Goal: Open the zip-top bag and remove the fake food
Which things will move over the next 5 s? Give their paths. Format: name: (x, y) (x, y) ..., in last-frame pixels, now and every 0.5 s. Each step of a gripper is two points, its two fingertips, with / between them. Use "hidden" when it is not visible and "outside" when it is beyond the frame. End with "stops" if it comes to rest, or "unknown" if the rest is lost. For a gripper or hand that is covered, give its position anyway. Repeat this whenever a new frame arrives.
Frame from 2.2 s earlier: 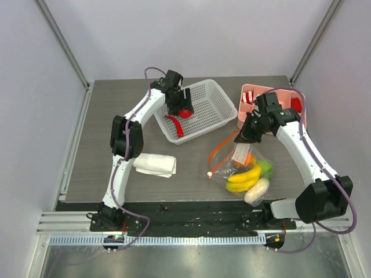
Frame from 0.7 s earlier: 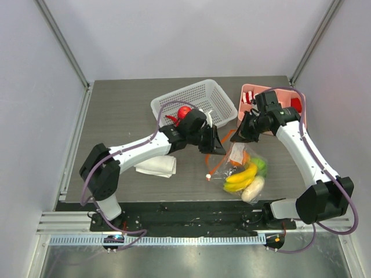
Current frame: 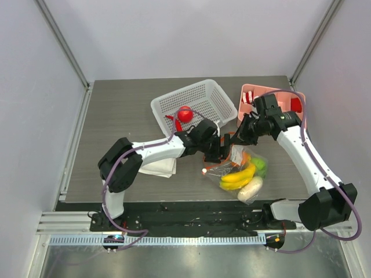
clear zip-top bag with orange zipper: (237, 168) (237, 168) (239, 167) (235, 165) (225, 158) (225, 159) (222, 157) (224, 159) (225, 159) (225, 156) (228, 146)
yellow banana bunch: (239, 177) (237, 177) (239, 176) (235, 174) (225, 166) (224, 165) (224, 164) (224, 164) (224, 163) (225, 158) (229, 144)
orange fruit: (239, 159) (240, 158) (243, 157) (238, 156) (224, 150) (225, 150) (222, 152) (224, 151) (227, 149) hidden (225, 150)
white radish with green leaves: (250, 189) (251, 189) (251, 189) (247, 184) (236, 172) (236, 174) (233, 172) (236, 172) (236, 170) (236, 166) (236, 163)
round green fruit: (258, 167) (260, 168) (262, 169) (256, 163) (240, 152) (243, 153) (235, 147) (238, 149) (240, 150) (237, 150) hidden
dark round fruit: (229, 169) hidden hidden hidden hidden hidden hidden hidden hidden hidden (221, 159)
robot's left gripper: (222, 163)/(236, 161) (230, 163)/(241, 160) (232, 158)/(243, 154) (229, 158)/(236, 158) (218, 160)/(232, 159) (217, 154)/(222, 154) (226, 160)/(233, 163) (216, 163)/(226, 169) (218, 165)/(223, 168) (224, 161)/(228, 162) (232, 139)/(236, 137)
robot's right gripper: (230, 143)/(230, 143) (228, 148)/(228, 148) (231, 145)/(231, 145) (233, 137)/(233, 137) (229, 141)/(230, 142) (228, 141)/(229, 141) (227, 134)/(228, 134) (226, 138)/(227, 138) (227, 140)/(227, 140) (235, 140)/(235, 140) (241, 130)/(242, 130)

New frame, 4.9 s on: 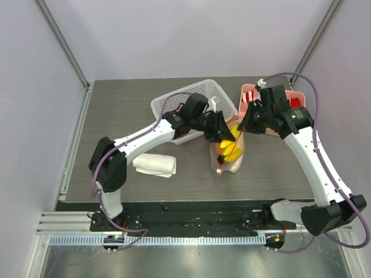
clear zip-top bag with orange zipper: (228, 146) (231, 147) (229, 144) (244, 148) (238, 150) (235, 151) (234, 153) (232, 155) (231, 159) stops
yellow banana bunch: (231, 145) (224, 143) (213, 125) (198, 101) (198, 111) (198, 112) hidden (196, 109) stops
orange fruit: (224, 149) (229, 154) (232, 148) (251, 146) (232, 161) (228, 163) (228, 165) (227, 167) (225, 168) (224, 167) (224, 165)
white radish with green leaves: (236, 163) hidden (224, 159) (253, 165) (245, 167) (243, 167) (242, 169) (242, 171) stops
round green fruit: hidden hidden (237, 136) (258, 143) (245, 145) (242, 146) (242, 147) (244, 150) (245, 151) (247, 152) (249, 154)
dark round fruit: (221, 159) hidden (220, 144) hidden (234, 154) (233, 155) (232, 157) (231, 159) (232, 160) stops
robot's left gripper: (231, 143)/(235, 141) (227, 142)/(230, 141) (197, 118)/(198, 117) (194, 99)/(196, 96) (192, 108)/(201, 101) (201, 104)/(207, 103) (231, 135)/(231, 135) (229, 157)/(232, 157) (218, 166)/(234, 167) (220, 165)/(227, 164) (217, 165)/(228, 161)
robot's right gripper: (240, 128)/(240, 128) (244, 133)/(245, 133) (247, 136)/(248, 136) (255, 129)/(256, 129) (253, 131)/(253, 132) (249, 136)/(249, 137) (246, 137)/(247, 137) (244, 138)/(245, 138) (242, 143)/(242, 143) stops

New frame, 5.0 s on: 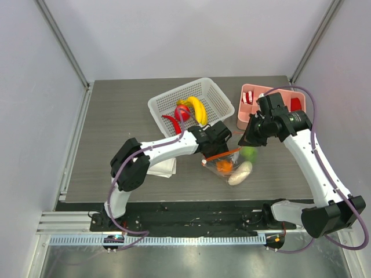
clear zip-top bag with orange zipper: (231, 159) (233, 158) (234, 158) (235, 157) (238, 157) (240, 157) (239, 157) (239, 157) (239, 157) (236, 158) (236, 161)
orange fruit: (224, 165) (227, 164) (230, 164) (230, 160) (230, 149) (216, 123) (189, 107) (169, 121) hidden (168, 116) (168, 116)
white radish with green leaves: (241, 173) (241, 174) (243, 175) (243, 175) (247, 176) (250, 176) (249, 176) (249, 176) (249, 176) (249, 176) (247, 178)
round green fruit: (249, 153) (253, 155) (256, 156) (256, 157) (257, 156) (258, 155) (258, 155) (258, 155) (257, 155) (252, 153) (257, 158)
dark round fruit: (232, 162) (235, 163) (239, 164) (241, 164) (244, 165) stops
robot's left gripper: (217, 165)/(228, 161) (222, 163)/(234, 156) (225, 163)/(233, 158) (225, 157)/(232, 154) (229, 154)/(236, 154) (217, 125)/(222, 124) (180, 102)/(186, 99) (163, 117)/(178, 110) (206, 126)/(210, 126) (224, 148)/(227, 148) (232, 164)/(234, 164)
robot's right gripper: (240, 144)/(241, 144) (239, 143)/(240, 143) (238, 144)/(238, 144) (242, 144)/(243, 144) (248, 142)/(248, 143) (246, 144)/(246, 144) (244, 142)/(245, 143) (244, 143)/(244, 143) (241, 143)/(242, 143) (235, 144)/(235, 144) (231, 149)/(232, 149)

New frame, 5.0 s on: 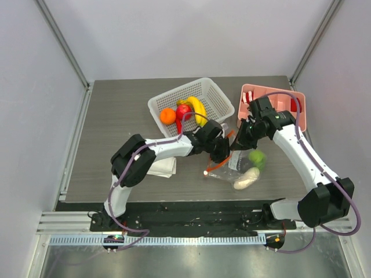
clear zip-top bag with orange zipper: (237, 161) (217, 162) (204, 160) (204, 161) (207, 163) (212, 166) (214, 163) (217, 155) (220, 151) (224, 155) (225, 157)
white radish with green leaves: (247, 178) (223, 182) (202, 174) (202, 175) (207, 178) (210, 181) (212, 175) (217, 161) (221, 147) (219, 120) (195, 100)
round green fruit: (257, 158) (237, 164) (214, 158) (215, 159) (217, 165) hidden hidden hidden (231, 158) stops
dark round fruit: (245, 166) (223, 169) hidden hidden hidden hidden hidden hidden (221, 162) (222, 163) (223, 164)
robot's left gripper: (232, 164)/(234, 164) (222, 161)/(228, 160) (209, 161)/(216, 161) (206, 165)/(210, 167) (209, 169)/(217, 173) (214, 176)/(223, 180) (212, 166)/(222, 171) (220, 151)/(229, 152) (227, 140)/(235, 144) (227, 126)/(234, 129) (190, 97)/(197, 91)
robot's right gripper: (231, 149)/(231, 149) (213, 143)/(214, 143) (220, 159)/(221, 160) (220, 151)/(221, 152) (221, 152)/(221, 153) (225, 160)/(225, 160) (232, 152)/(233, 152) (236, 142)/(236, 143) (237, 147)/(238, 148) (243, 148)/(243, 148) (244, 146)/(245, 147)

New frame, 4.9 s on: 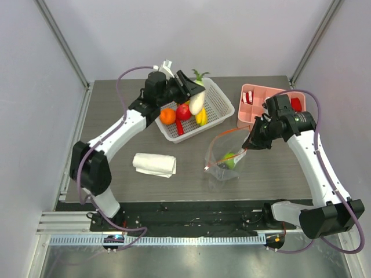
white radish with green leaves: (197, 98) (183, 112) (178, 123) stops
round green fruit: (230, 160) (231, 159) (231, 159) (232, 157) (234, 155) (236, 155) (242, 156) (243, 157) (244, 159) (244, 157) (243, 154)
robot's left gripper: (198, 94)/(204, 89) (179, 110)/(188, 105) (188, 108)/(199, 106) (231, 137)/(233, 138) (230, 151)/(232, 151) (230, 154)/(232, 154) (225, 163)/(228, 164) (220, 162)/(232, 165) (222, 161)/(236, 165) (221, 156)/(233, 161) (223, 155)/(234, 160)
robot's right gripper: (244, 147)/(245, 147) (243, 146)/(244, 146) (243, 144)/(243, 145) (242, 142)/(243, 142) (239, 144)/(239, 144) (235, 144)/(236, 144) (235, 148)/(235, 148) (229, 149)/(229, 150) (228, 151)/(229, 151) (230, 153)/(231, 153) (240, 151)/(240, 151)

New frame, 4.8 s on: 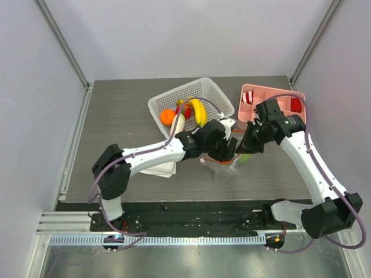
clear zip-top bag with orange zipper: (226, 157) (227, 154) (232, 157) (231, 157) (231, 157) (228, 157) (224, 160) (219, 165) (225, 165) (227, 165) (222, 164)
round green fruit: (243, 155) (241, 151) (246, 156) (245, 156) (244, 157) (239, 156) (235, 159) (232, 164) (239, 162) (241, 170) (236, 173)
dark round fruit: hidden (223, 134) (213, 88) (210, 97) (210, 106) hidden (209, 111) stops
robot's left gripper: (222, 154)/(233, 160) (225, 137)/(233, 136) (217, 96)/(222, 91) (200, 100)/(210, 96) (195, 105)/(213, 102) (218, 116)/(221, 116) (228, 147)/(228, 147) (228, 154)/(228, 154) (224, 154)/(224, 154) (222, 155)/(222, 155) (235, 159)/(235, 159)
robot's right gripper: (237, 151)/(238, 152) (241, 149)/(242, 150) (242, 150)/(243, 150) (242, 151)/(243, 151) (242, 148)/(242, 148) (241, 146)/(241, 146) (239, 148)/(239, 148) (231, 151)/(232, 151) (229, 151)/(230, 151) (228, 154)/(229, 154) (228, 156)/(229, 156)

